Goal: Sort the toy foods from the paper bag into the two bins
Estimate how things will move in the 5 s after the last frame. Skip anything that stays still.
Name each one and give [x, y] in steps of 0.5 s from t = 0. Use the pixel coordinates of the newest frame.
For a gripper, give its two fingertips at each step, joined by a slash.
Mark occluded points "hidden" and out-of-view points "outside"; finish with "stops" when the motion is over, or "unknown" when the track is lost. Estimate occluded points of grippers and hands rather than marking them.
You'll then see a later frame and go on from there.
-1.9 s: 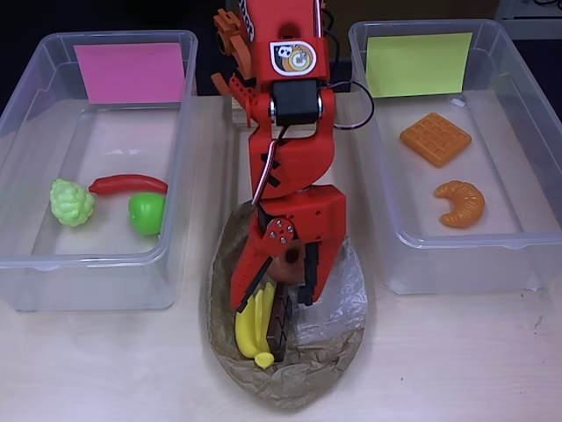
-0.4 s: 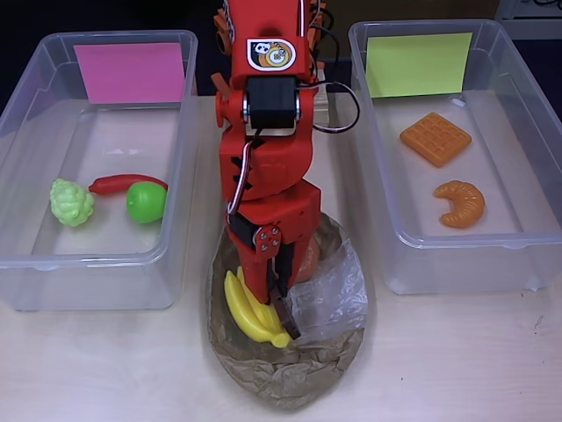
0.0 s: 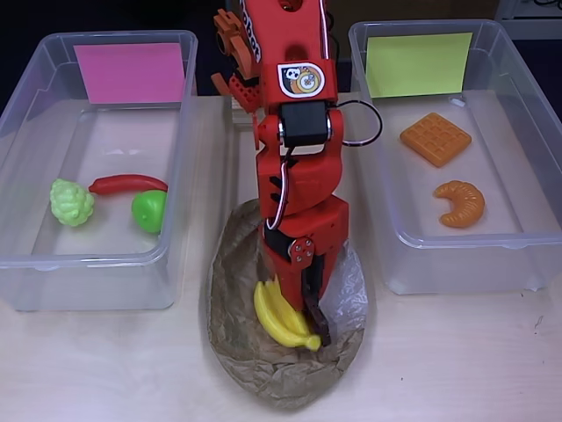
dark brown chocolate bar: [317, 316] [312, 326] [297, 288] [367, 227] [437, 166] [432, 149] [389, 170] [389, 170] [482, 176] [508, 175] [533, 175]
yellow banana bunch: [284, 316] [265, 325] stops
gripper: [314, 303]/[313, 304] [312, 311]/[306, 315] [291, 274]/[291, 274] [394, 141]/[394, 141] [488, 122]/[487, 122] [444, 138]/[438, 139] [434, 162]/[392, 171] [431, 156]/[387, 166] [516, 148]/[482, 177] [518, 164]/[517, 165] [529, 160]/[526, 171]

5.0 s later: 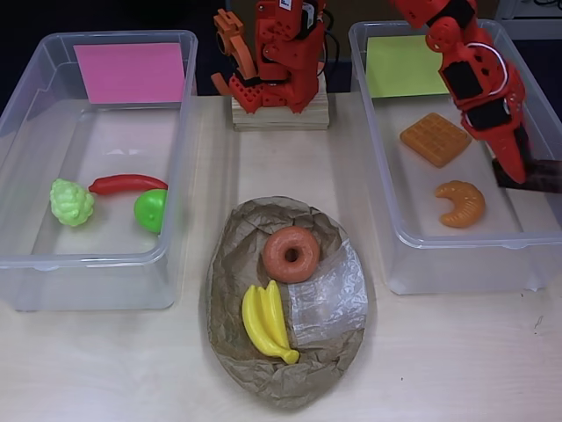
dark brown chocolate bar: [533, 175] [466, 177] stops
yellow banana bunch: [267, 324] [267, 324] [267, 324] [267, 324] [267, 324] [268, 323] [277, 324] [286, 323] [270, 309] [273, 295] [282, 296]
gripper: [529, 160]/[526, 171] [513, 133]/[464, 177] [488, 174]/[493, 189] [313, 225]/[292, 242] [285, 277]/[257, 294] [297, 307]/[247, 338] [276, 314]/[241, 337] [275, 301]/[266, 309] [275, 268]/[268, 275] [266, 222]/[260, 228] [282, 268]/[263, 311]

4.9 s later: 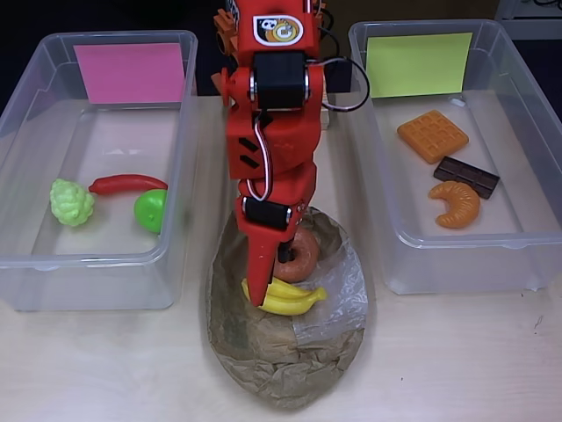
yellow banana bunch: [282, 295] [280, 299] [275, 280] [195, 214] [103, 141] [120, 178] [137, 216] [151, 246] stops
brown donut: [291, 254] hidden [291, 254] [291, 254] [291, 254] [291, 254] [291, 254] [291, 254] [289, 256] [287, 257] [308, 219]
green apple: [155, 211] [155, 211] [155, 211] [155, 211] [155, 211] [160, 194] [165, 178] [167, 166] stops
gripper: [284, 256]/[265, 295] [288, 294]/[276, 332] [282, 292]/[281, 296] [235, 194]/[232, 196] [109, 149]/[69, 150] [109, 157]/[62, 160] [251, 203]/[239, 222] [308, 209]/[290, 238] [317, 235]/[300, 261] [309, 252]/[296, 273] [306, 247]/[303, 253]

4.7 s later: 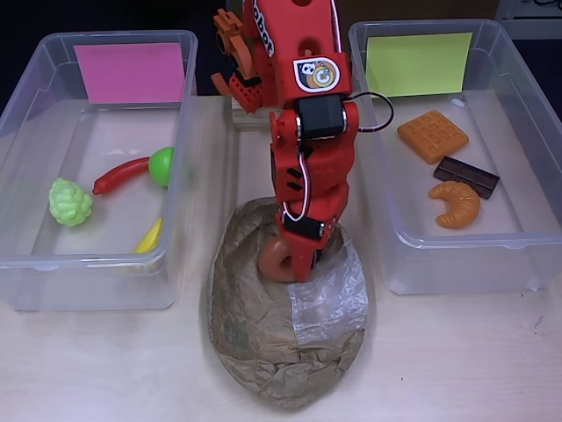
brown donut: [286, 257] [322, 193] [358, 130] [405, 87] [398, 136] [386, 119] stops
orange croissant: [457, 204] [457, 204] [457, 204] [460, 204] [487, 205] stops
gripper: [305, 255]/[299, 266] [305, 234]/[303, 239] [349, 178]/[348, 182] [452, 97]/[451, 99] [501, 122]/[494, 138] [492, 150]/[494, 160] [356, 195]/[356, 195] [272, 195]/[272, 195] [281, 191]/[279, 192] [287, 178]/[287, 178] [284, 173]/[284, 173]

